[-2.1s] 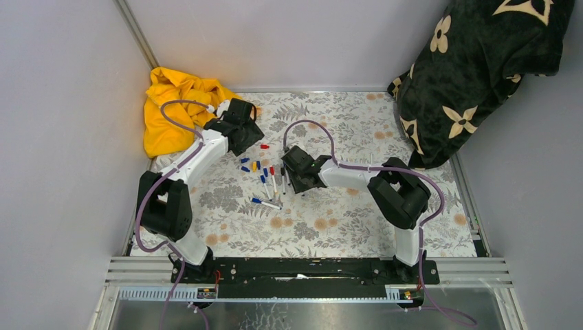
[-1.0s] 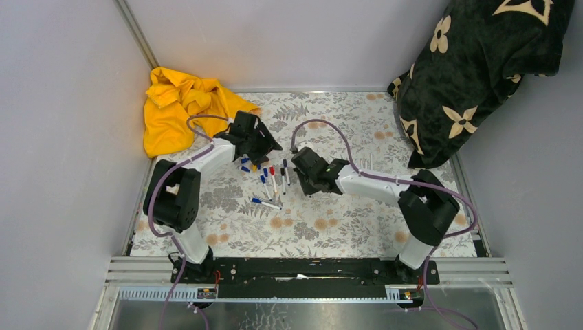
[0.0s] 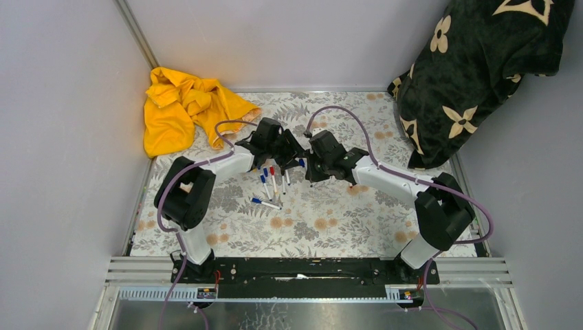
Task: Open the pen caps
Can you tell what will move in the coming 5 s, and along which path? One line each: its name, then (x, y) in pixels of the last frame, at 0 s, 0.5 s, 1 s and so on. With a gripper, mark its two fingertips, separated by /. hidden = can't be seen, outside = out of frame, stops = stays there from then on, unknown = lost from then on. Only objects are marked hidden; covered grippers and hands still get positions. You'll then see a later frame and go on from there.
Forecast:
white pen with blue tip: (307, 176) (307, 174) (309, 176) (310, 176) (311, 176) (312, 175) (321, 188) (329, 191) (337, 178) (343, 178) (343, 179)
blue pen cap: (302, 163) (302, 162) (303, 163) (305, 164) (306, 164) (305, 163) (292, 150) (278, 149) (262, 158) (258, 165) (257, 172)
robot's left gripper: (301, 163)/(309, 155) (304, 164)/(310, 157) (306, 160)/(308, 157) (306, 159)/(308, 158) (307, 162)/(308, 160) (307, 159)/(308, 157) (299, 150)/(300, 149) (283, 135)/(284, 134) (258, 154)/(260, 153) (252, 159)/(256, 157) (250, 158)/(257, 155)
robot's right gripper: (308, 176)/(308, 176) (309, 175)/(309, 175) (310, 176)/(310, 176) (310, 175)/(310, 175) (307, 173)/(310, 172) (307, 173)/(307, 173) (311, 179)/(311, 179) (323, 189)/(323, 189) (336, 176)/(336, 176) (341, 176)/(343, 176) (341, 175)/(346, 174)

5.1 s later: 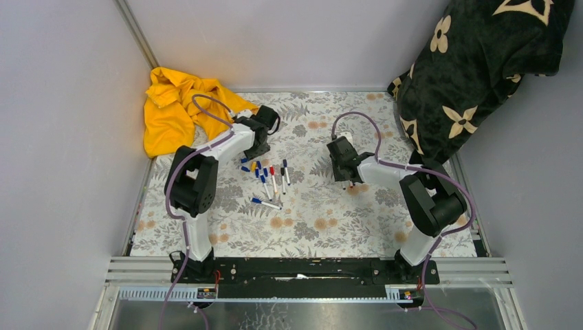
white pen with blue tip: (287, 174) (287, 174) (287, 174) (287, 174) (290, 174) (299, 178) (297, 174) (296, 172) (297, 170) stops
robot's left gripper: (250, 157)/(257, 153) (246, 159)/(261, 149) (245, 159)/(260, 147) (244, 156)/(258, 145) (241, 157)/(257, 145) (255, 164)/(268, 150) (281, 163)/(293, 151) (289, 160)/(297, 151) (292, 157)/(297, 151) stops
robot's right gripper: (340, 174)/(347, 173) (312, 163)/(321, 160) (285, 174)/(295, 170) (286, 177)/(295, 173) (290, 174)/(290, 174) (299, 177)/(299, 177) (297, 171)/(297, 171) (294, 171)/(294, 171) (296, 168)/(296, 168) stops

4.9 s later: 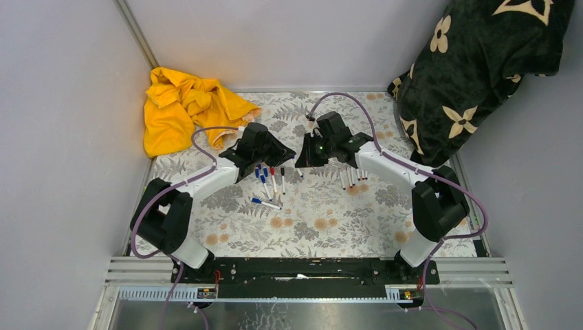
white pen with blue tip: (298, 167) (299, 168) (301, 164) (301, 163) (316, 183) (325, 180) (334, 180) (336, 180) (344, 180) stops
blue pen cap: (292, 156) (293, 157) hidden hidden (274, 139) hidden hidden hidden (247, 166) stops
robot's left gripper: (293, 154)/(295, 153) (292, 155)/(293, 154) (295, 150)/(297, 149) (293, 150)/(294, 148) (278, 143)/(279, 141) (260, 143)/(261, 142) (249, 163)/(250, 161) (242, 170)/(252, 163) (239, 161)/(251, 150) (238, 169)/(250, 157) (238, 167)/(249, 155)
robot's right gripper: (297, 165)/(297, 165) (295, 165)/(299, 165) (293, 165)/(297, 165) (293, 165)/(293, 165) (306, 184)/(306, 184) (317, 184)/(317, 184) (332, 181)/(332, 181) (334, 177)/(338, 176) (326, 171)/(335, 168) (288, 178)/(297, 174) (279, 182)/(288, 179)

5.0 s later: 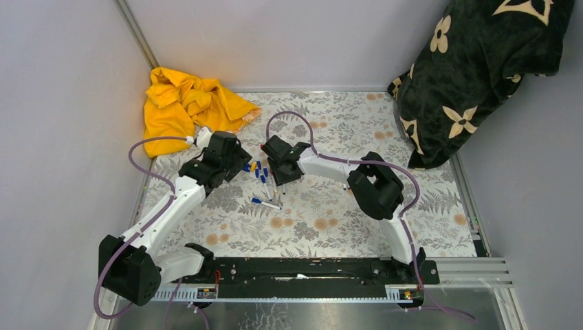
white pen with black tip: (283, 183) (286, 182) (297, 188) (294, 181) (295, 179) (298, 178) (302, 177) (306, 177) (309, 177) (314, 178) (325, 194)
black pen cap: hidden hidden hidden (288, 167) (290, 166) (292, 166) (296, 166) (300, 165) (303, 165) (306, 166) (262, 146)
robot's left gripper: (237, 168)/(249, 156) (237, 168)/(248, 156) (254, 175)/(265, 162) (279, 171)/(290, 159) (288, 166)/(295, 159) (294, 161)/(295, 160) (297, 161)/(298, 161) (302, 159)/(303, 159) (302, 161)/(303, 160) (304, 160)/(305, 159) (263, 140)/(263, 139)
robot's right gripper: (280, 183)/(289, 180) (286, 183)/(286, 183) (298, 185)/(298, 185) (294, 178)/(294, 178) (295, 175)/(295, 175) (297, 176)/(297, 176) (299, 176)/(300, 176) (300, 175)/(301, 175) (304, 179)/(304, 179) (307, 178)/(307, 178) (317, 199)/(317, 199)

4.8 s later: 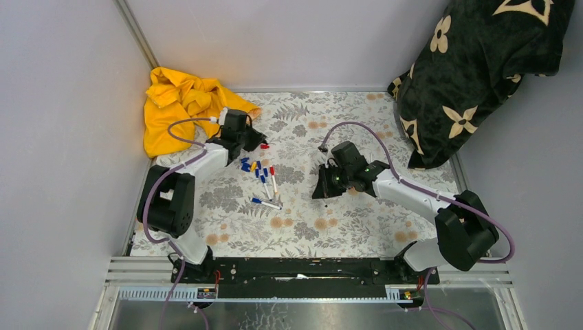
white pen with black tip: (323, 195) (329, 191) (340, 183) (341, 182) (342, 182) (343, 181) (343, 181) hidden hidden (343, 181) (343, 181)
black pen cap: (265, 141) (257, 154) hidden hidden (248, 174) (248, 174) (248, 174) (248, 174) hidden hidden hidden
white pen with red tip: (274, 182) (274, 182) (274, 182) (274, 182) (274, 182) (274, 182) (274, 182) (274, 182) (281, 179) (288, 176) (290, 178)
red pen cap: (271, 170) (271, 170) (271, 170) (271, 170) (271, 170) hidden hidden hidden hidden (286, 162) (284, 166)
robot's left gripper: (266, 138)/(267, 137) (254, 151)/(255, 151) (244, 162)/(245, 162) (243, 166)/(246, 164) (241, 168)/(247, 164) (236, 161)/(250, 149) (233, 155)/(247, 141) (231, 158)/(244, 143) (231, 159)/(244, 144) (240, 170)/(253, 156) (266, 170)/(278, 157)
robot's right gripper: (315, 196)/(315, 196) (325, 191)/(325, 191) (341, 182)/(341, 182) (342, 176)/(345, 176) (340, 173)/(346, 172) (310, 161)/(321, 158) (277, 177)/(287, 172) (272, 184)/(281, 180) (277, 184)/(277, 183) (292, 183)/(292, 183) (290, 181)/(290, 181)

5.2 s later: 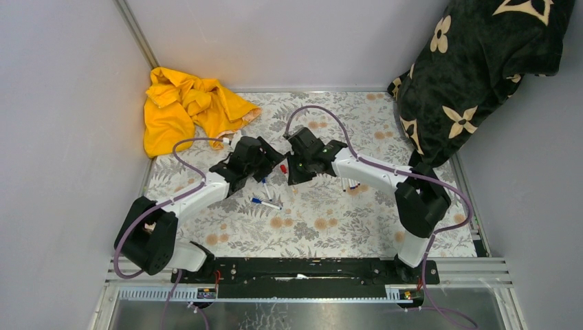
white pen with red tip: (289, 181) (293, 180) (295, 178) (297, 177) (299, 175) (300, 175) (305, 179) (318, 186) (329, 184) (334, 183) (335, 183)
red pen cap: (283, 169) (288, 168) (290, 166) (292, 165) (294, 164) (295, 164) (288, 165) (273, 159) hidden (258, 181) (257, 181)
robot's left gripper: (272, 169)/(284, 157) (286, 165)/(292, 159) (289, 163)/(293, 159) (293, 160)/(293, 160) (296, 158)/(296, 158) (294, 158)/(294, 158) (291, 163)/(291, 163) (269, 154)/(269, 154) (250, 161)/(251, 161) (247, 173)/(252, 170) (245, 171)/(252, 166)
robot's right gripper: (291, 182)/(291, 182) (294, 180)/(294, 180) (297, 178)/(297, 178) (298, 178)/(298, 178) (297, 175)/(300, 174) (297, 172)/(297, 172) (299, 176)/(299, 176) (314, 197)/(314, 197) (326, 180)/(326, 180) (334, 179)/(336, 179) (329, 175)/(337, 173)

